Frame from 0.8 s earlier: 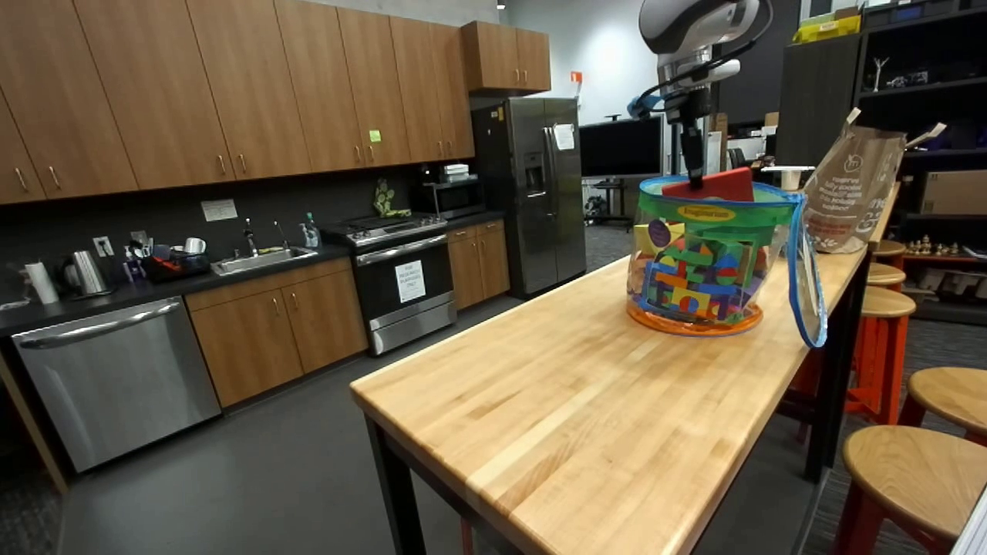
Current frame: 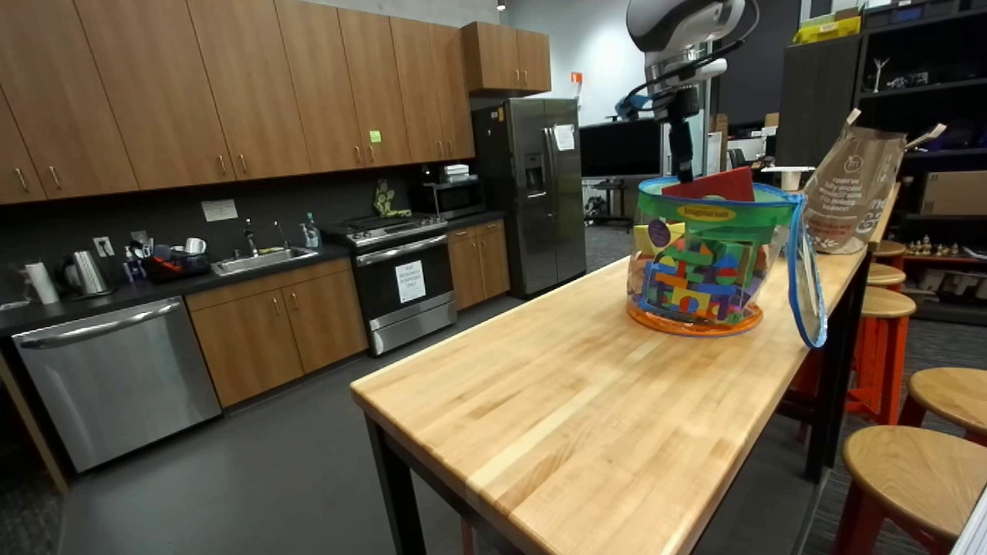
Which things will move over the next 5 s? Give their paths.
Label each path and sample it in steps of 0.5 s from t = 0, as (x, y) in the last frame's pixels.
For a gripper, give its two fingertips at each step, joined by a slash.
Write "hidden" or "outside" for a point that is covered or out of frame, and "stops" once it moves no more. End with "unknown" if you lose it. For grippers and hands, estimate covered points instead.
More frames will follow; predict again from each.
red foam arch block: (709, 196) (712, 197) (717, 197) (725, 197) (729, 194) (725, 180) (722, 166) (719, 172) (716, 202) (714, 217) (714, 217)
gripper: (688, 185)/(685, 181) (688, 180)/(684, 177) (692, 190)/(690, 188) (697, 191)/(697, 191) (704, 182)/(704, 182) (705, 161)/(705, 161) (699, 149)/(699, 149) (697, 149)/(697, 149) (693, 143)/(690, 140) (679, 130)/(659, 129) (639, 133)/(606, 134)

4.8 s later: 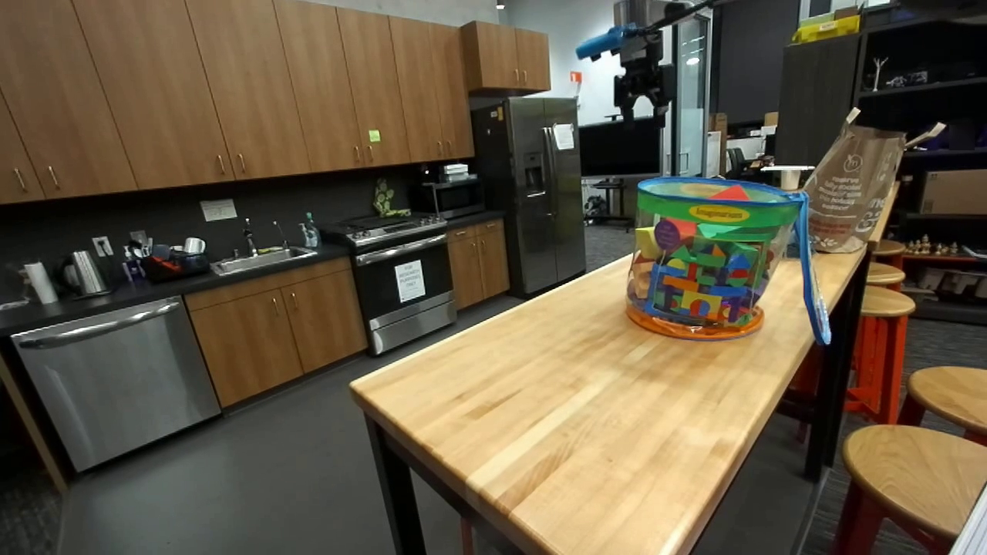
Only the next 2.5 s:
gripper: (660, 131)/(632, 131) (621, 140)/(581, 142) (593, 181)/(551, 183) (603, 212)/(555, 216) (635, 234)/(581, 239) (661, 250)/(601, 256)

